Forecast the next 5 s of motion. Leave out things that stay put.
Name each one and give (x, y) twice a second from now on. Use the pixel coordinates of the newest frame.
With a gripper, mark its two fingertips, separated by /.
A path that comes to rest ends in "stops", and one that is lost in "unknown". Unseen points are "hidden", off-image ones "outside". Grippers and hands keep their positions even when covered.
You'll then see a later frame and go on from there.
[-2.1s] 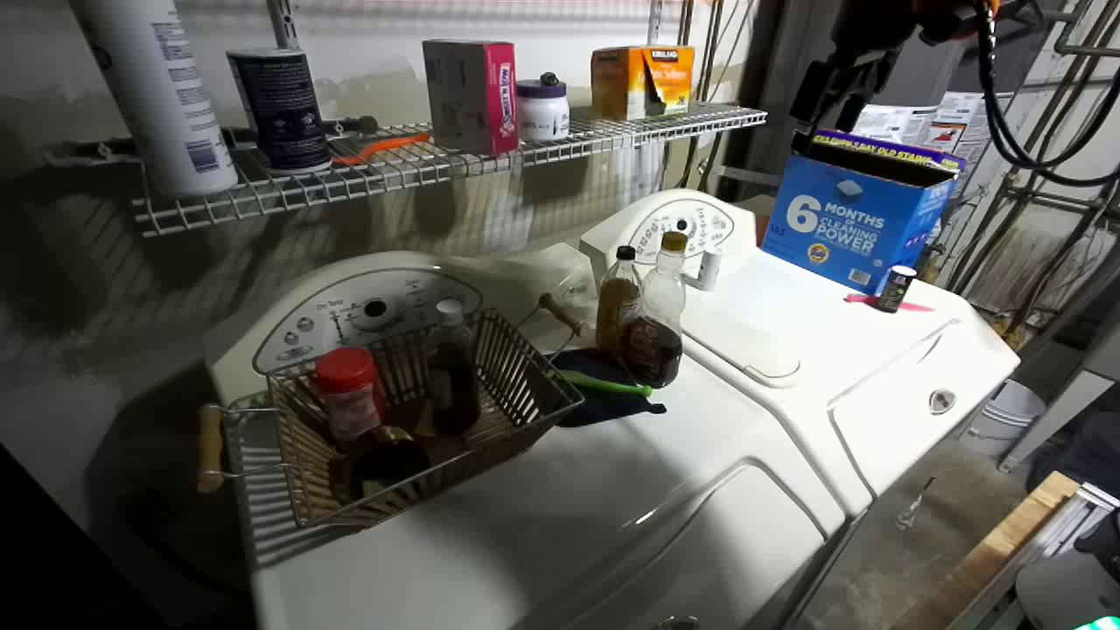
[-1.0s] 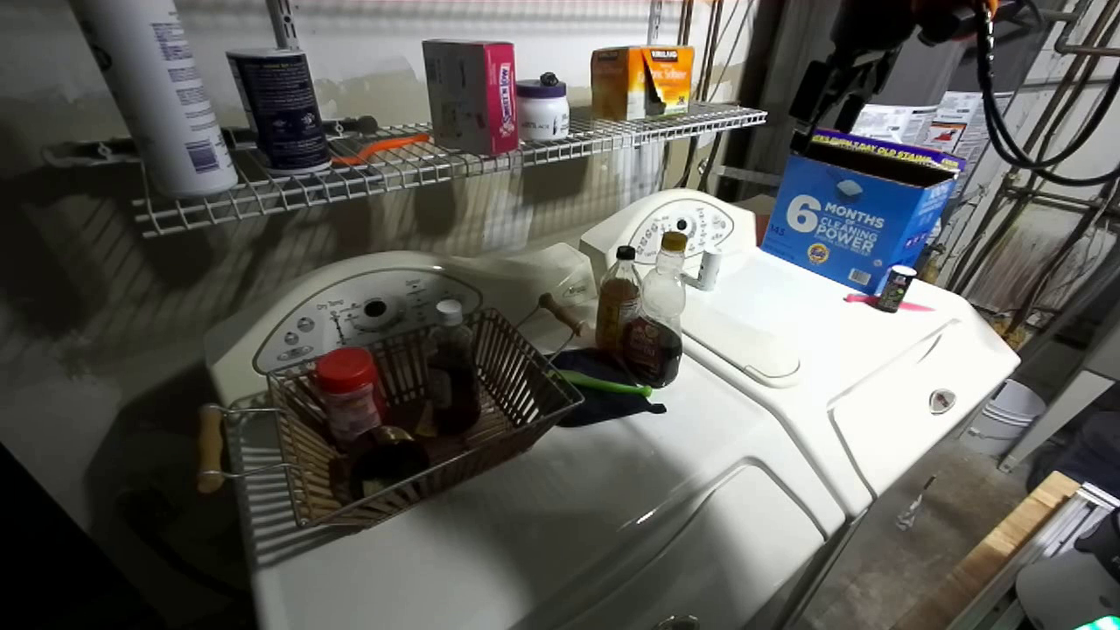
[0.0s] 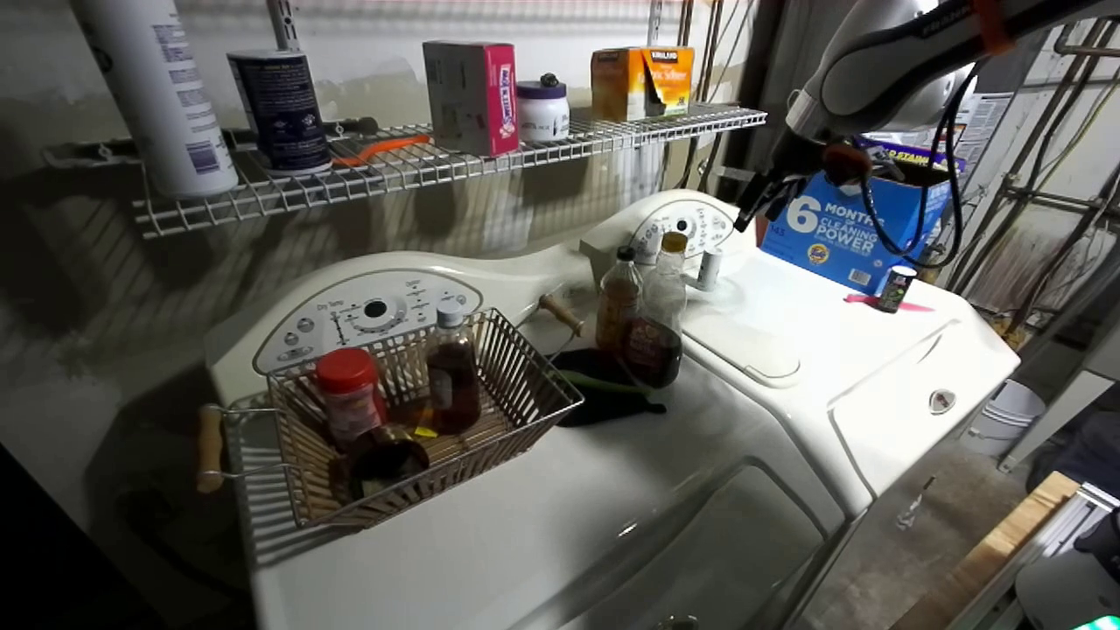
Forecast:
small white shaker: (709, 270) (709, 270) (709, 270) (709, 270) (709, 270) (709, 270) (709, 270) (709, 270) (709, 267) (709, 254) (711, 207)
gripper: (769, 217)/(740, 227) (762, 247)/(733, 256) (752, 245)/(723, 253) (737, 247)/(707, 253) (733, 246)/(703, 251) (732, 245)/(702, 249) (735, 244)/(705, 249) (732, 248)/(703, 254) (722, 255)/(704, 259) (717, 244)/(702, 247) (724, 193)/(708, 196)

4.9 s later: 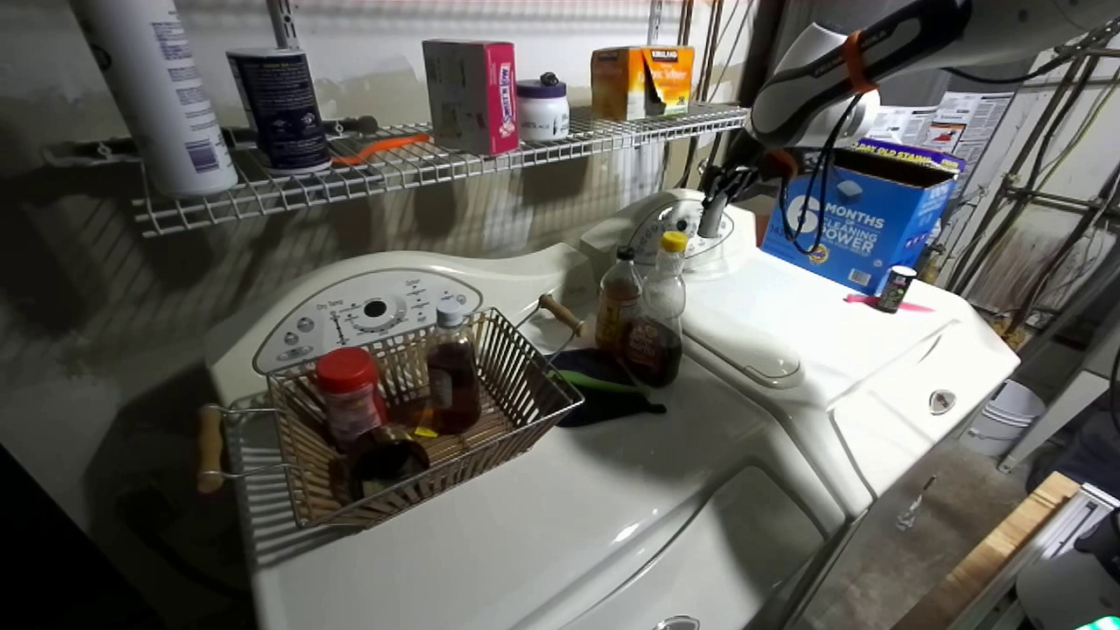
small white shaker: (712, 215) (707, 182) (705, 173) (691, 147) (656, 92) (621, 89) (597, 98) (585, 105) stops
gripper: (721, 204)/(706, 207) (719, 169)/(704, 172) (716, 161)/(700, 164) (703, 137)/(688, 139) (668, 65)/(653, 67) (629, 63)/(616, 66) (606, 83)/(594, 87) (596, 87)/(584, 91) (598, 87)/(574, 95) (606, 93)/(581, 101) (626, 94)/(602, 102)

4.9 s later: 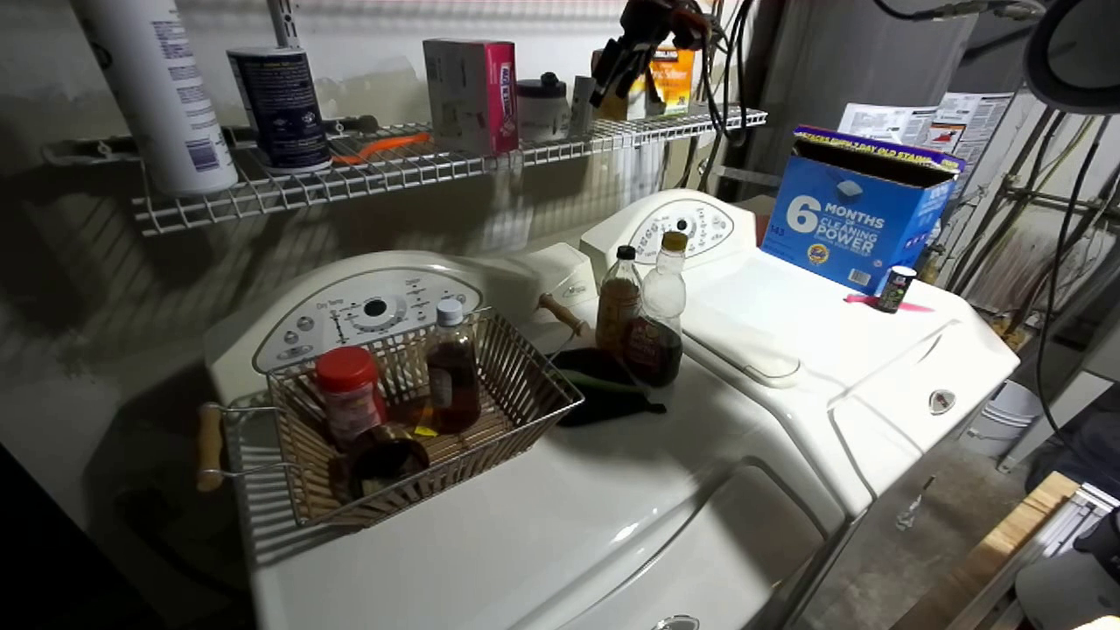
gripper: (622, 95)/(597, 103) (669, 88)/(647, 95) (718, 90)/(694, 96) (776, 131)/(742, 136) (869, 189)/(821, 199) (876, 194)/(827, 205) (877, 196)/(828, 206) (907, 231)/(852, 233) (931, 248)/(876, 243) (931, 248)/(877, 243) (939, 252)/(887, 242)

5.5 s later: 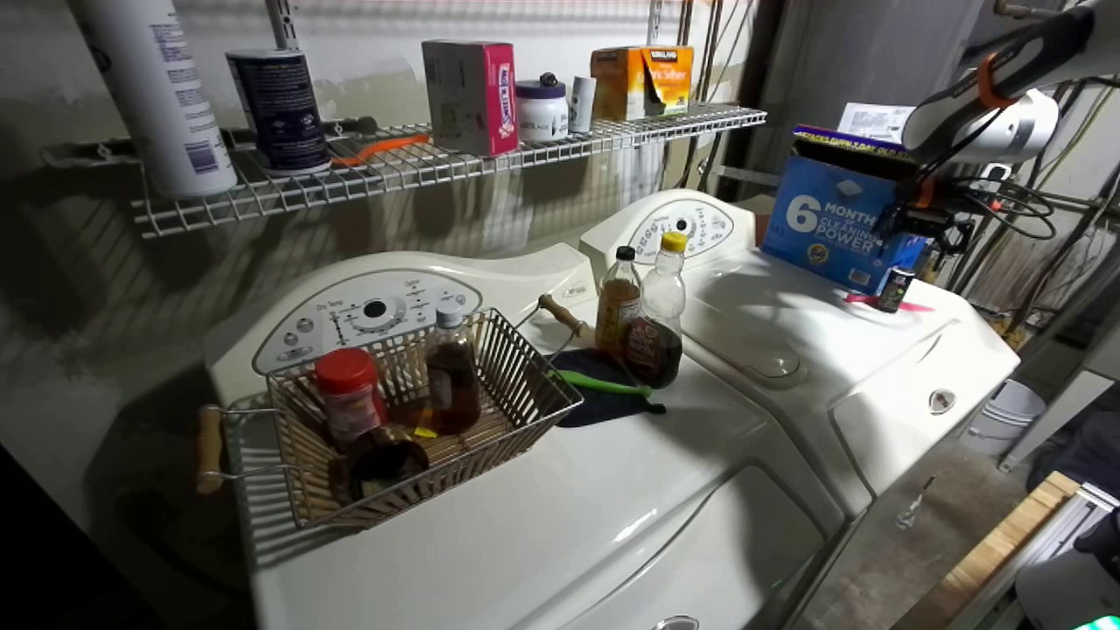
small black shaker with white lid: (894, 289) (894, 289) (899, 282) (895, 256) (862, 209) (846, 190) (810, 174) (766, 149) (748, 119) (737, 106) (726, 93)
gripper: (932, 268)/(882, 257) (931, 279)/(883, 268) (915, 287)/(890, 282) (926, 250)/(901, 246) (895, 194)/(869, 194) (866, 184)/(841, 184) (824, 164)/(802, 162) (781, 147)/(763, 146) (766, 108)/(749, 108) (762, 102)/(746, 102) (742, 86)/(727, 87)

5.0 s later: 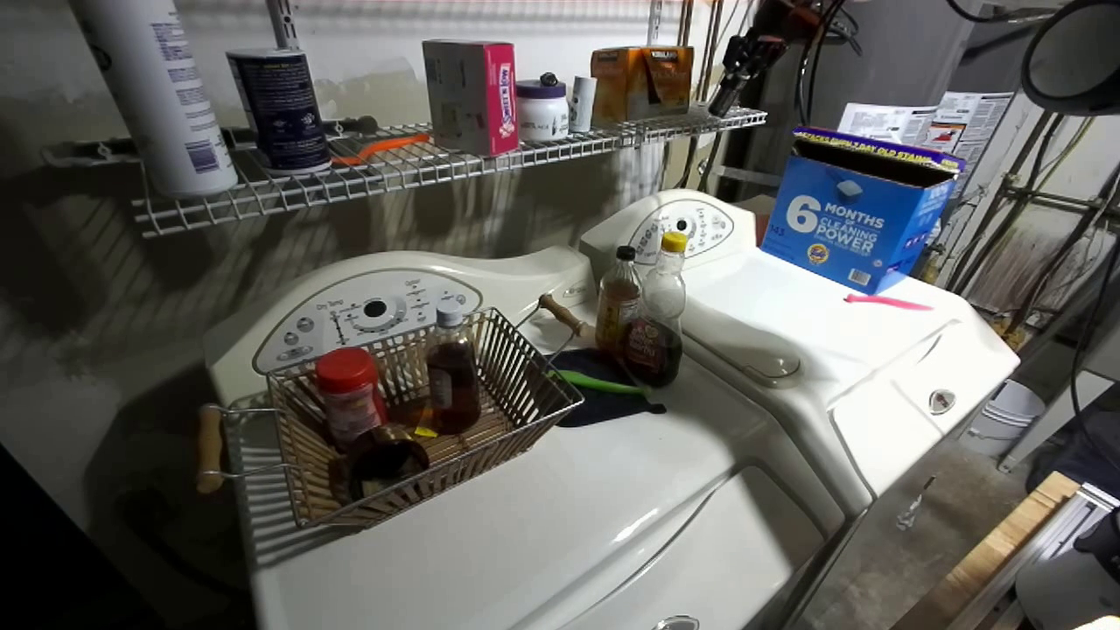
small black shaker with white lid: (726, 93) (719, 92) (712, 91) (709, 89) (709, 89) (707, 86) (708, 77) (722, 65) (713, 57) (698, 48) (683, 40)
gripper: (742, 86)/(727, 87) (728, 87)/(714, 89) (724, 87)/(710, 89) (724, 83)/(710, 86) (724, 84)/(710, 87) (722, 81)/(708, 84) (724, 71)/(709, 74) (735, 54)/(722, 59) (738, 56)/(730, 61) (700, 32)/(698, 38) (691, 24)/(691, 30)

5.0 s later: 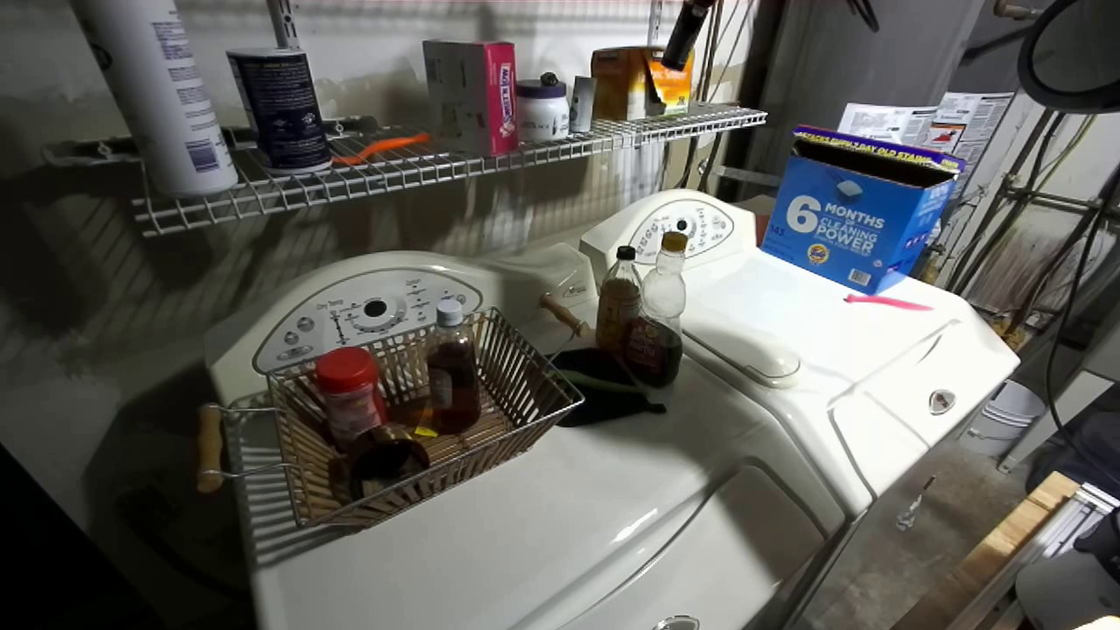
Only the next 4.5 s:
small black shaker with white lid: (683, 40) (666, 61) (650, 82) (638, 97) (631, 103) (623, 103) (619, 101) (617, 102) (612, 103) (600, 103)
gripper: (691, 24)/(691, 30) (665, 39)/(666, 44) (647, 66)/(648, 71) (646, 85)/(646, 92) (640, 89)/(637, 97) (630, 90)/(627, 100) (625, 86)/(625, 98) (623, 88)/(624, 100) (617, 89)/(622, 102) (602, 89)/(608, 103)

